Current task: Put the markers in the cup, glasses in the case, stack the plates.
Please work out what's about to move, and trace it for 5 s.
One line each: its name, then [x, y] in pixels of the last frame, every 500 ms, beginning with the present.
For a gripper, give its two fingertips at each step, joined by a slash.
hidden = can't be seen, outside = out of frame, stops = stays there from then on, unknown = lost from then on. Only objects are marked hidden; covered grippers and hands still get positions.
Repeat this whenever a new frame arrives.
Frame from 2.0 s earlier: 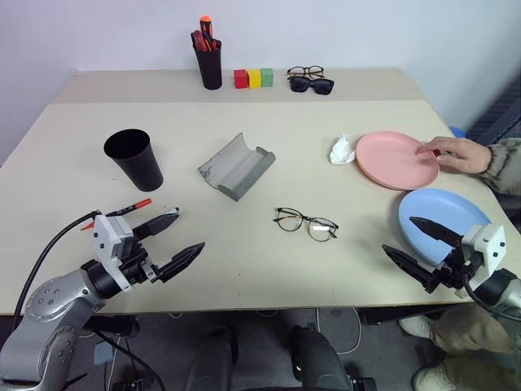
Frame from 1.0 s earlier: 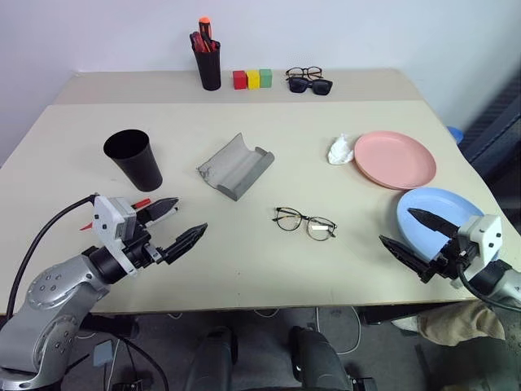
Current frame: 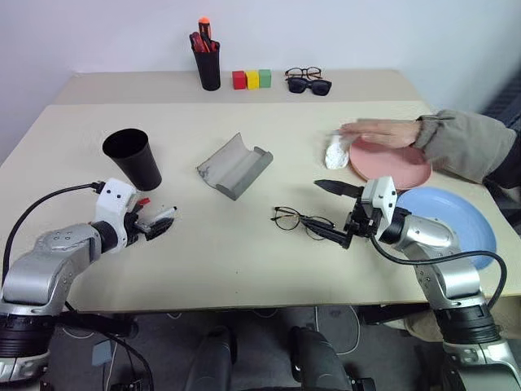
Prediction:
white marker: [155, 220] [155, 218] [177, 230] [133, 80] [114, 98] hidden [128, 160] stops
red and black marker: [116, 214] hidden [116, 214] [114, 214] [114, 214] [110, 215] [104, 218] stops
gray glasses case: [236, 168] [236, 168] [236, 168] [234, 168] [234, 168] [230, 168] [225, 167] stops
thin-framed round eyeglasses: [303, 222] [303, 222] [303, 222] [301, 222] [301, 222] [299, 222] [294, 221] stops
blue plate: [447, 227] [447, 227] [447, 227] [444, 227] [444, 227] [441, 226] [437, 223] stops
pink plate: [391, 160] [391, 160] [391, 160] [388, 160] [388, 160] [384, 159] [380, 156] stops
crumpled white tissue: [336, 153] [335, 155] [335, 155] [333, 154] [333, 154] [330, 152] [326, 151] stops
left gripper: [142, 205]/[174, 218] [163, 211]/[174, 219] [186, 223]/[191, 228] [133, 73]/[138, 72] [112, 96]/[118, 95] [151, 111]/[182, 122] [100, 169]/[117, 193] [98, 203]/[112, 221] [111, 204]/[123, 218] [111, 208]/[116, 215] [108, 209]/[114, 220]
right gripper: [313, 182]/[300, 219] [309, 178]/[293, 215] [308, 174]/[290, 210] [287, 146]/[269, 181] [282, 143]/[265, 178] [282, 141]/[266, 176] [274, 146]/[258, 180] stops

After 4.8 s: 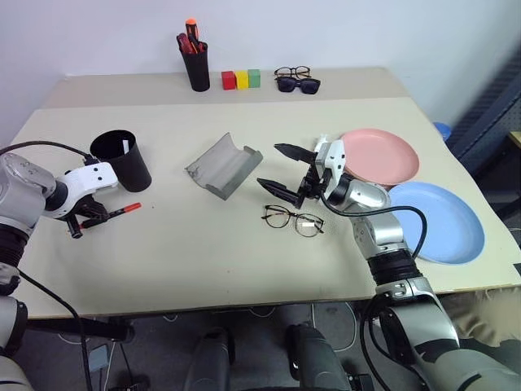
red and black marker: [105, 218] [103, 218] [107, 225] [129, 209] [157, 110] [102, 72] [107, 116] hidden [137, 162] stops
gray glasses case: [223, 168] [223, 168] [223, 168] [225, 167] [228, 167] [225, 167] [225, 167] [229, 167] [231, 167] [233, 167] [255, 176]
blue plate: [435, 222] [435, 222] [434, 222] [435, 223] [438, 224] [436, 222] [436, 222] [439, 225] [442, 226] stops
pink plate: [378, 156] [378, 156] [377, 156] [378, 157] [382, 158] [379, 157] [379, 157] [383, 159] [386, 160] stops
crumpled white tissue: [323, 151] [323, 151] [323, 151] [325, 151] [328, 152] [325, 152] [325, 152] [329, 152] [331, 153] stops
left gripper: [104, 210]/[109, 218] [113, 207]/[121, 224] [117, 214]/[123, 225] [137, 200]/[141, 206] [156, 103]/[159, 107] [97, 65]/[103, 64] [100, 106]/[107, 105] [143, 106]/[165, 111] [212, 138]/[234, 150] [244, 173]/[253, 182] [254, 192]/[259, 198]
right gripper: [274, 145]/[256, 178] [274, 144]/[256, 178] [275, 145]/[258, 178] [281, 146]/[263, 178] [288, 146]/[271, 181] [278, 142]/[265, 182] [276, 140]/[263, 180] [287, 140]/[271, 177] [323, 148]/[302, 181] [348, 152]/[322, 183] [354, 150]/[326, 181]

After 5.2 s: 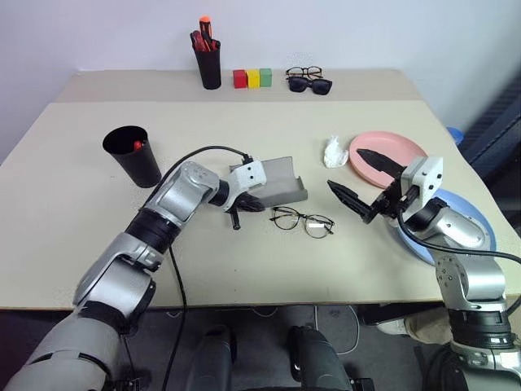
red and black marker: [141, 160] [138, 161] [138, 161] [137, 162] [136, 162] [137, 162] [137, 162] [138, 162] [139, 162] [131, 165] [129, 165]
gray glasses case: [269, 182] [291, 188] [282, 186] [279, 182] [277, 179] [277, 179] [277, 179] [277, 179] [277, 179] [272, 180] [272, 181]
thin-framed round eyeglasses: [302, 222] [321, 229] [325, 230] [325, 230] [325, 230] [325, 230] [325, 230] [325, 228] [326, 224] [288, 162] [266, 169]
blue plate: [446, 228] [443, 226] [443, 226] [442, 226] [440, 226] [440, 226] [440, 226] [441, 226] [442, 226] [435, 222] [435, 222]
pink plate: [390, 160] [387, 160] [387, 160] [386, 160] [385, 160] [385, 160] [385, 160] [386, 160] [387, 160] [379, 156] [379, 156]
crumpled white tissue: [335, 154] [333, 153] [333, 153] [332, 153] [331, 153] [331, 153] [331, 153] [331, 153] [331, 153] [325, 152] [325, 152]
left gripper: [261, 203]/[265, 209] [281, 209]/[285, 214] [274, 206]/[278, 211] [268, 192]/[276, 214] [262, 188]/[269, 216] [250, 198]/[250, 230] [238, 208]/[231, 244] [232, 212]/[223, 250] [230, 212]/[222, 250] [224, 220]/[218, 259] [217, 224]/[215, 263]
right gripper: [357, 150]/[327, 180] [368, 157]/[338, 187] [374, 163]/[344, 193] [369, 184]/[343, 215] [358, 195]/[336, 226] [343, 202]/[327, 233] [328, 208]/[318, 239] [320, 215]/[315, 235] [319, 218]/[318, 222] [282, 158]/[282, 163] [258, 165]/[259, 170]

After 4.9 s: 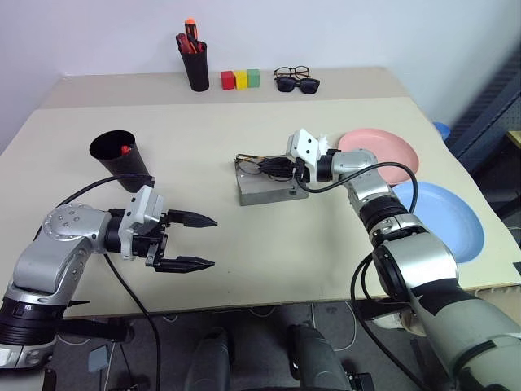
red and black marker: [129, 165] [129, 165] [129, 165] [131, 164] [137, 162] stops
gray glasses case: [272, 180] [273, 183] [274, 186] [275, 186] [280, 186] [281, 187] [281, 187] [286, 192] [298, 210] [300, 216] [300, 218]
thin-framed round eyeglasses: [265, 167] [267, 178] [268, 189] [272, 192] [277, 193] [278, 193] [278, 193] [284, 198] [298, 216] [299, 216] hidden
blue plate: [435, 222] [435, 222] [435, 222] [436, 222] [441, 225] stops
pink plate: [379, 156] [379, 156] [379, 156] [380, 157] [386, 159] stops
crumpled white tissue: [325, 152] [325, 152] [325, 152] [325, 152] [332, 153] stops
left gripper: [217, 224]/[215, 263] [217, 224]/[215, 263] [216, 225]/[216, 264] [216, 208]/[220, 245] [217, 157]/[225, 180] [241, 139]/[246, 146] [254, 139]/[258, 143] [262, 160]/[265, 164] [272, 189]/[274, 193] [292, 203]/[294, 208] [297, 203]/[297, 215]
right gripper: [258, 163]/[259, 168] [260, 174]/[260, 180] [261, 186]/[262, 193] [270, 172]/[266, 194] [325, 163]/[316, 198] [393, 195]/[370, 228] [407, 197]/[379, 230] [406, 194]/[376, 226] [403, 193]/[374, 224] [407, 199]/[377, 228] [424, 211]/[392, 233]

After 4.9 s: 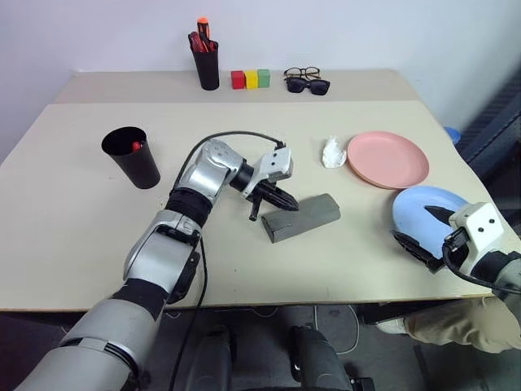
blue plate: [443, 226] [443, 226] [448, 225] [445, 217] [416, 187] [387, 156] [375, 148] stops
pink plate: [388, 160] [388, 160] [387, 160] [385, 160] [383, 159] [381, 157] [375, 153] stops
crumpled white tissue: [334, 153] [334, 153] [332, 154] [331, 155] [330, 154] [328, 154] [323, 152] [322, 152] [326, 151] [324, 151] [328, 137]
left gripper: [298, 204]/[299, 209] [295, 197]/[290, 236] [305, 194]/[302, 234] [311, 186]/[311, 227] [301, 174]/[311, 211] [292, 161]/[310, 195] [259, 159]/[283, 185] [226, 152]/[256, 173] [211, 148]/[245, 167] [204, 150]/[240, 167] [208, 153]/[244, 170]
right gripper: [424, 207]/[392, 231] [423, 228]/[392, 245] [417, 229]/[401, 238] [408, 221]/[401, 225] [379, 195]/[373, 200] [351, 169]/[346, 175] [332, 149]/[315, 164] [327, 143]/[301, 163] [331, 146]/[303, 169] [326, 155]/[315, 164] [331, 148]/[326, 151]

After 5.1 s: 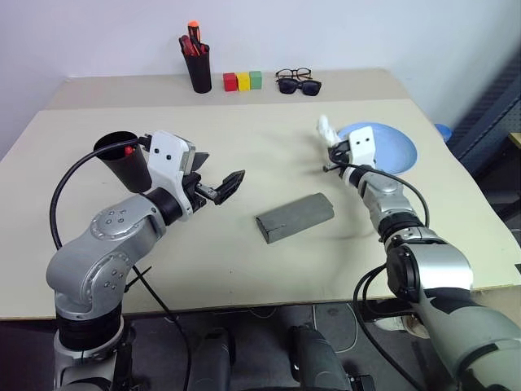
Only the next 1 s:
crumpled white tissue: [329, 133] [344, 138] [359, 144]
left gripper: [209, 154]/[245, 170] [206, 163]/[239, 183] [203, 172]/[232, 196]
right gripper: [333, 145]/[328, 148] [374, 152]/[361, 162] [416, 159]/[393, 175]

